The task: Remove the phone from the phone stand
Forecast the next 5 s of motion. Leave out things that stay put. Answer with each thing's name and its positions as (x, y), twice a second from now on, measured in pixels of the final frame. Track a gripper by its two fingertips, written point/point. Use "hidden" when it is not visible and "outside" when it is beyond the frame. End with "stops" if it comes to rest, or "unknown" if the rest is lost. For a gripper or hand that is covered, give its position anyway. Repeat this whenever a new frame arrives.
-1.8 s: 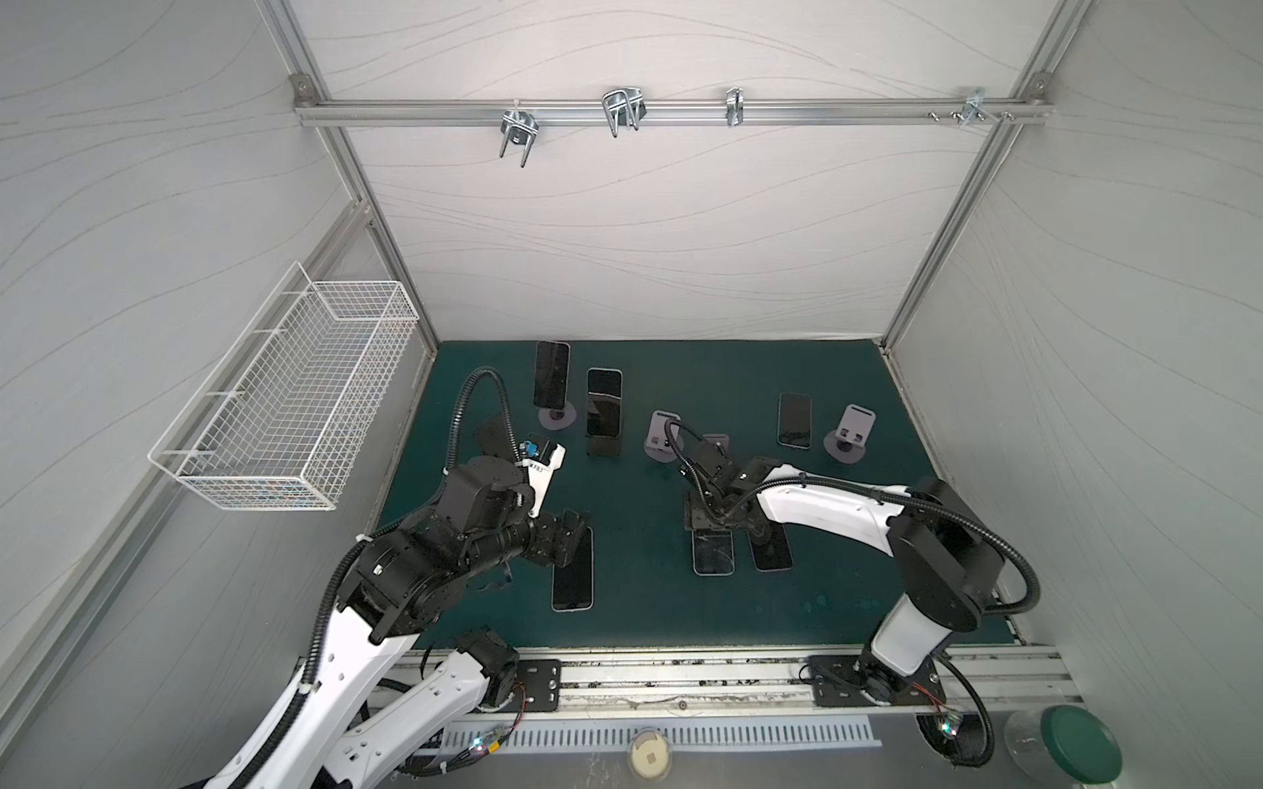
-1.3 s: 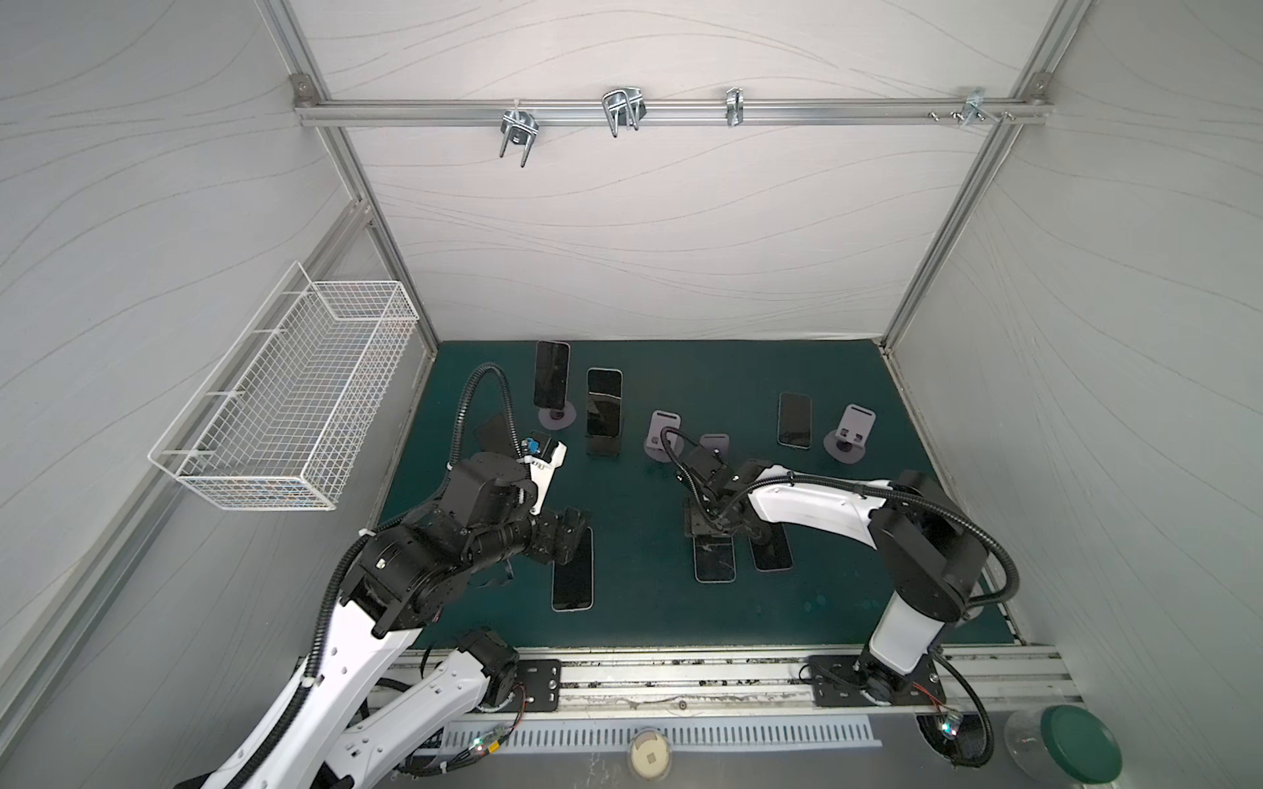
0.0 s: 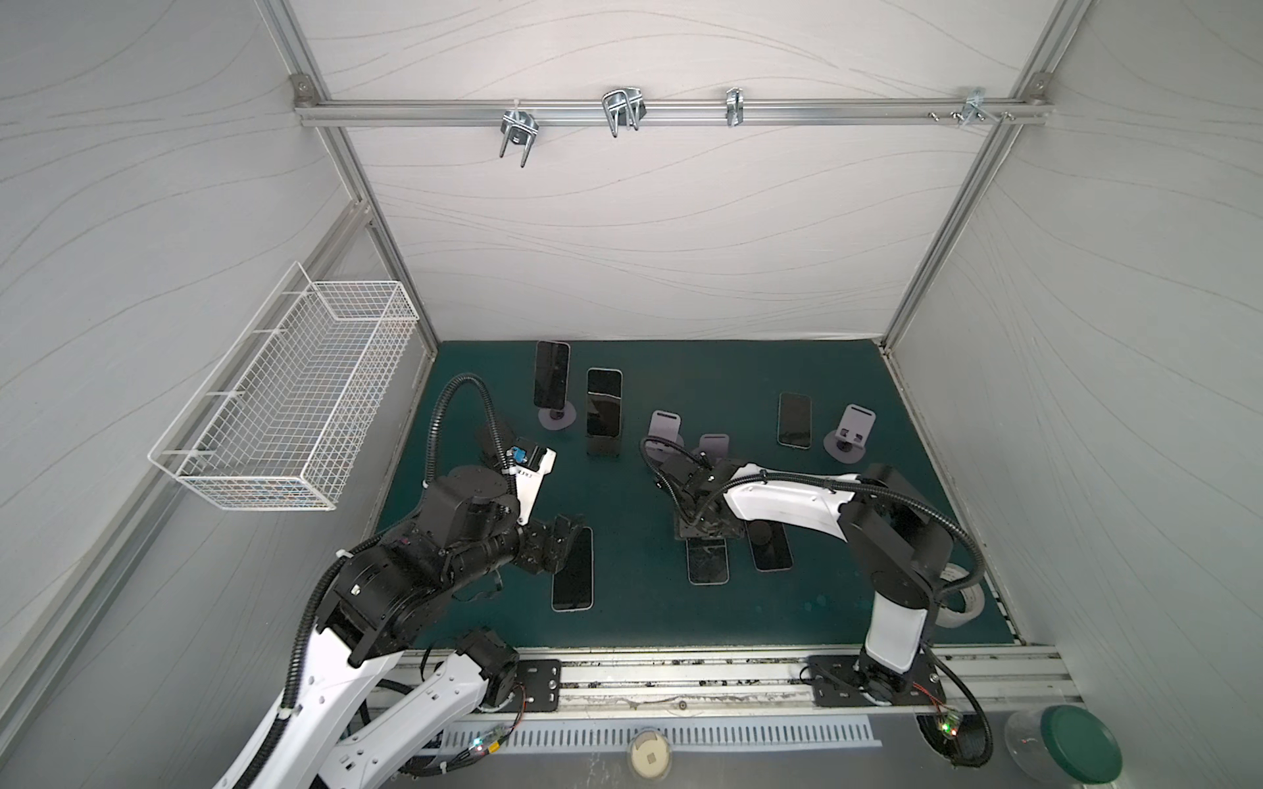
left gripper: (566, 517)/(580, 531) (565, 518)/(579, 531) (564, 520)/(577, 532) (563, 519)/(577, 530) (564, 509)/(579, 519) (575, 477)/(593, 485) (600, 415)/(628, 422) (612, 393)/(645, 399) (605, 385)/(638, 391) (602, 381)/(635, 387) (602, 376)/(640, 381)
right gripper: (683, 538)/(726, 537) (679, 540)/(729, 537) (676, 541)/(732, 538) (674, 539)/(734, 535) (677, 523)/(736, 519) (698, 511)/(748, 508) (733, 493)/(755, 521) (749, 488)/(767, 525) (742, 486)/(761, 520) (740, 477)/(760, 509) (741, 460)/(761, 488)

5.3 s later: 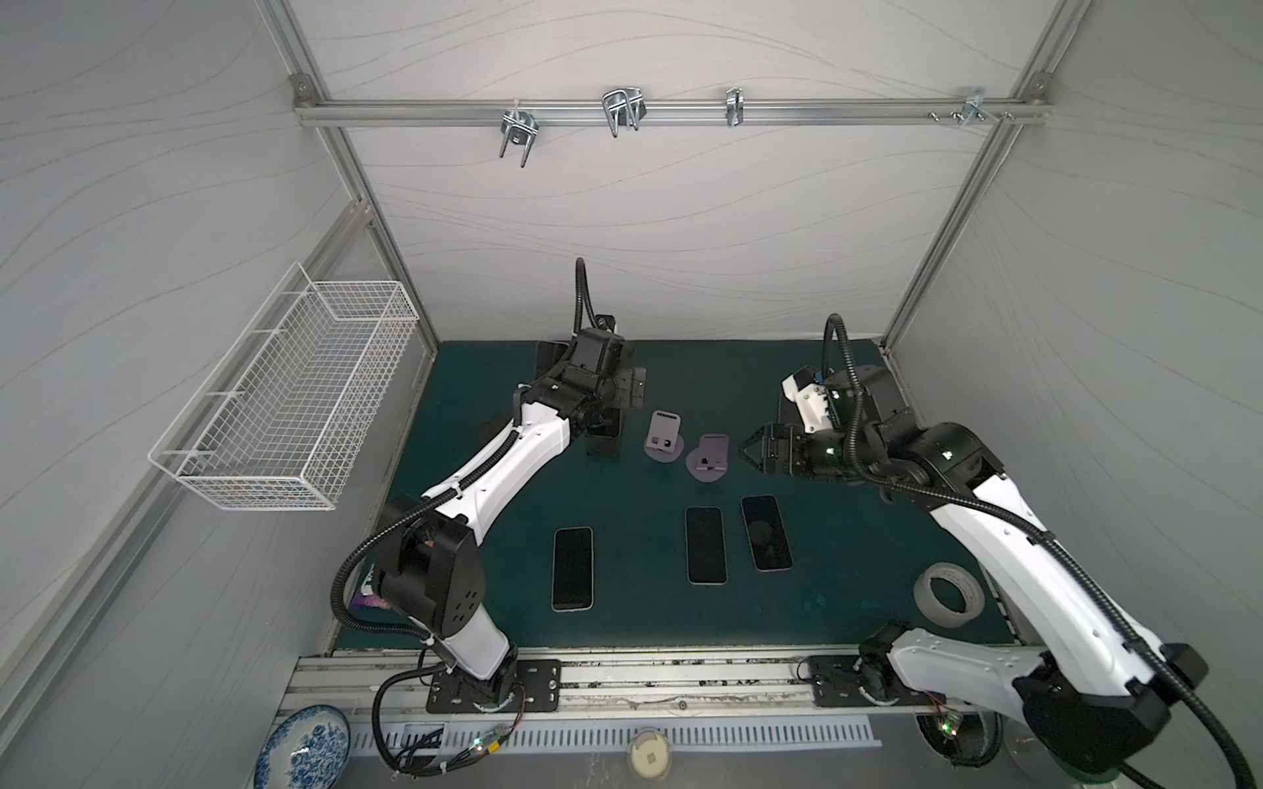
right gripper: (742, 448)/(762, 473) (771, 464)/(793, 491) (767, 464)/(789, 491) (761, 466)/(785, 493) stops

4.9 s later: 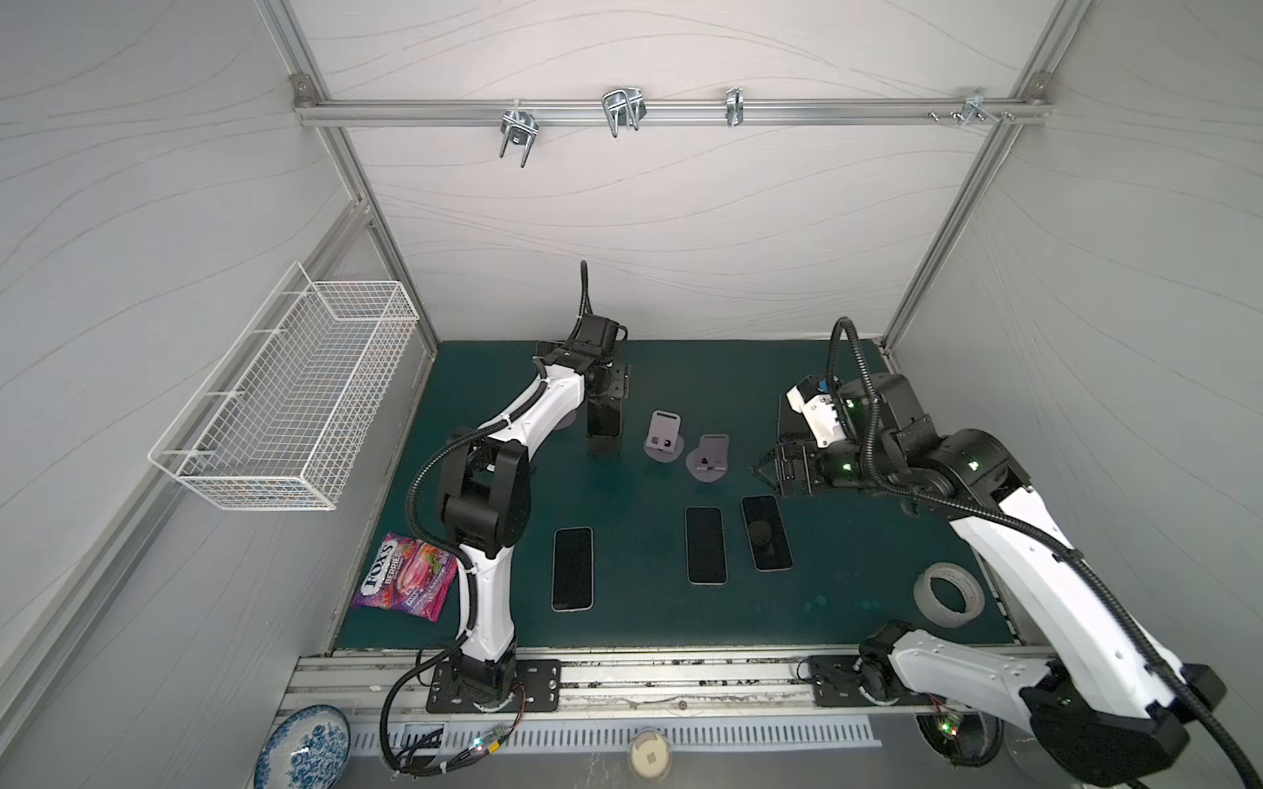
black smartphone: (604, 402) (604, 402) (604, 402) (606, 401) (607, 399) (606, 397) (604, 402) (600, 430) (606, 460) (608, 485) (614, 505)
left gripper: (586, 385)/(624, 385) (586, 385)/(624, 385) (586, 385)/(624, 385) (587, 384)/(625, 384) (588, 381)/(625, 381) (586, 377)/(624, 377) (584, 383)/(622, 383) (580, 408)/(618, 408) (586, 436)/(626, 436) (588, 462)/(628, 462) (594, 483)/(631, 483)
right gripper: (754, 466)/(778, 493) (757, 466)/(781, 493) (759, 466)/(783, 493) (761, 467)/(784, 494) (760, 466)/(784, 493) (757, 461)/(780, 488) (742, 471)/(766, 501) (724, 487)/(748, 515) (707, 501)/(732, 525) (697, 521)/(722, 546) (703, 527)/(728, 554)

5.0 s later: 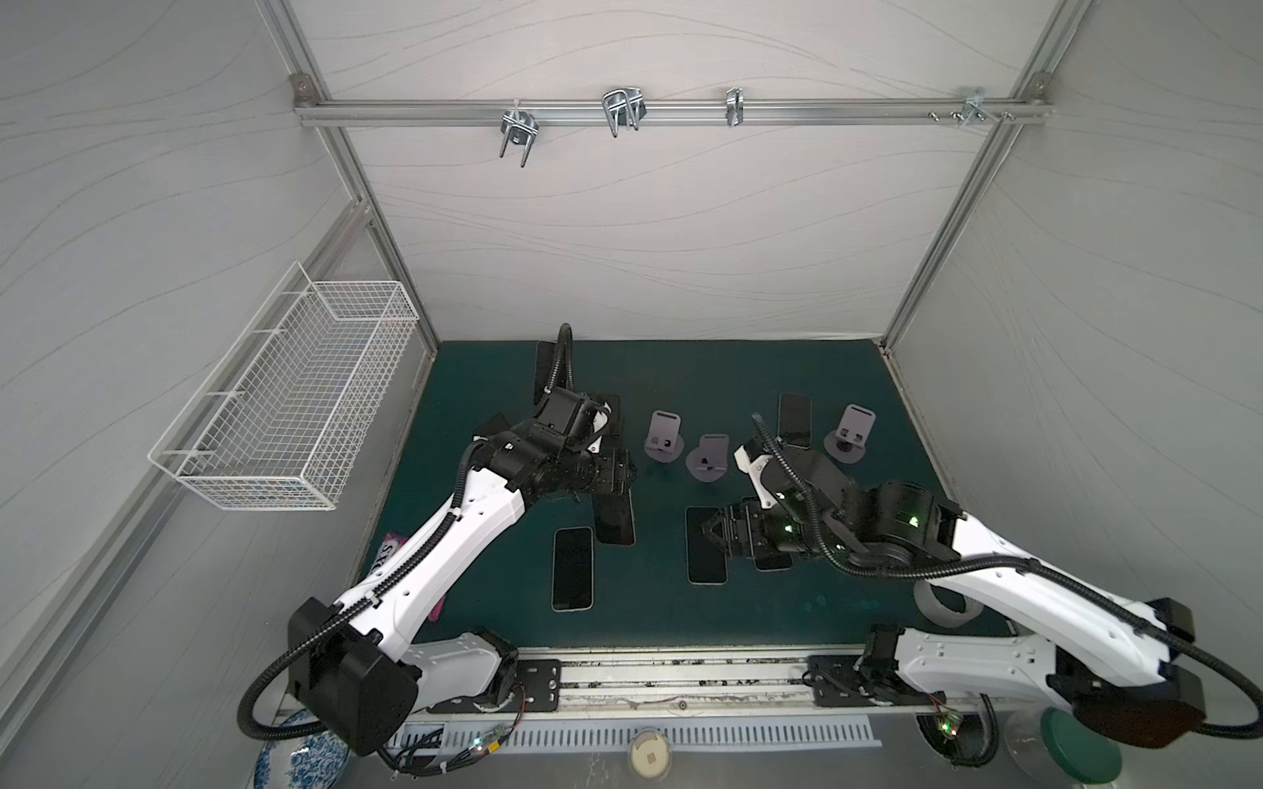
black smartphone: (614, 505) (622, 512) (623, 515) (628, 514) (634, 513) (639, 517) (640, 524) (643, 533) (646, 544) stops
left gripper: (594, 483)/(631, 483) (603, 491)/(641, 492) (605, 492)/(643, 494) (610, 490)/(648, 493) (616, 488)/(655, 493) (622, 491)/(660, 497) (624, 498)/(662, 504) (625, 507)/(664, 513) (628, 518)/(666, 523) stops
right gripper: (703, 527)/(728, 554) (704, 528)/(730, 555) (701, 525)/(726, 551) (710, 514)/(734, 541) (725, 506)/(748, 537) (730, 501)/(752, 533) (715, 506)/(738, 533) (704, 512)/(727, 534) stops

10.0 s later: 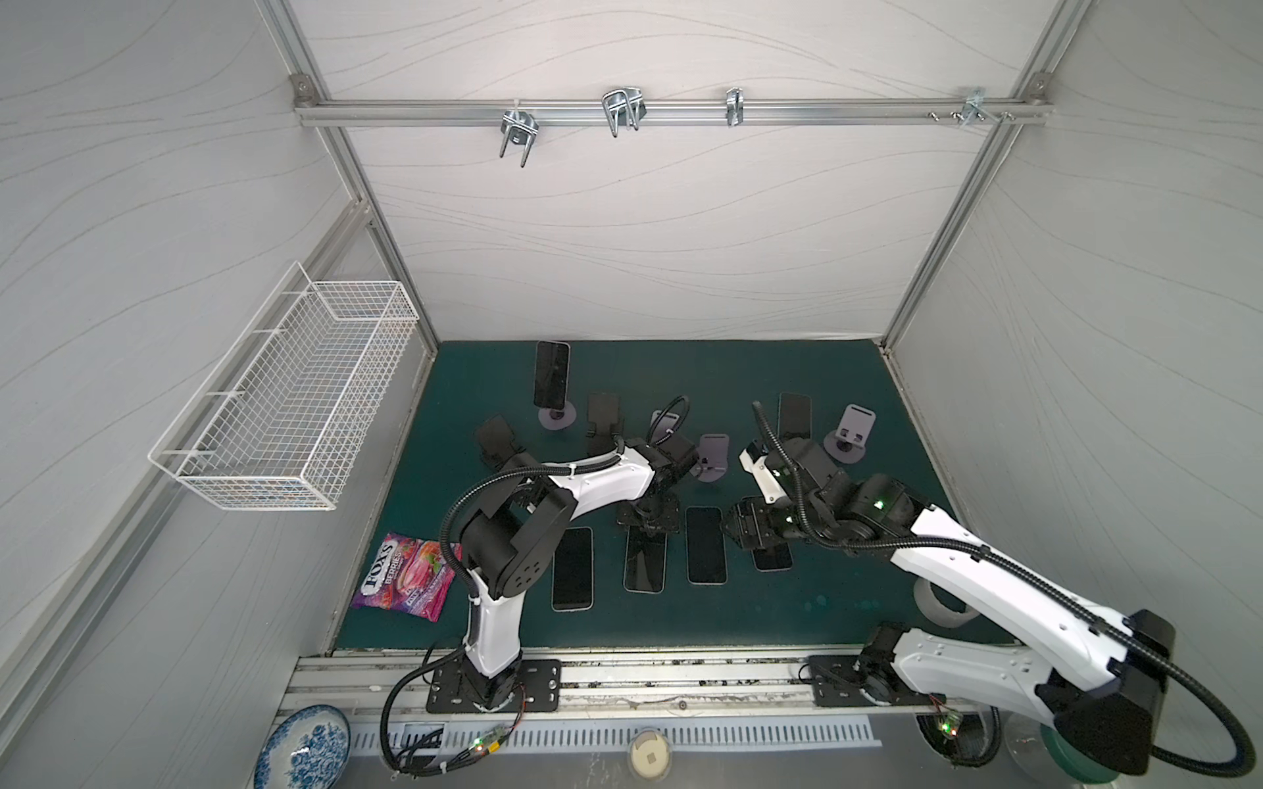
left gripper: (626, 531)/(669, 533) (622, 529)/(673, 531) (620, 529)/(675, 531) (620, 527)/(675, 531) (620, 523)/(676, 526) (620, 516)/(677, 521) (621, 502)/(676, 508) (623, 479)/(670, 486) (620, 456)/(659, 464) (613, 433)/(645, 441) (610, 418)/(639, 426)
right gripper: (722, 521)/(746, 546) (722, 521)/(746, 546) (724, 522)/(748, 548) (724, 523)/(748, 548) (723, 527)/(747, 551) (722, 531)/(746, 554) (721, 528)/(745, 551) (719, 520)/(743, 544) (718, 511)/(743, 536) (717, 501)/(744, 529) (712, 493)/(740, 523)

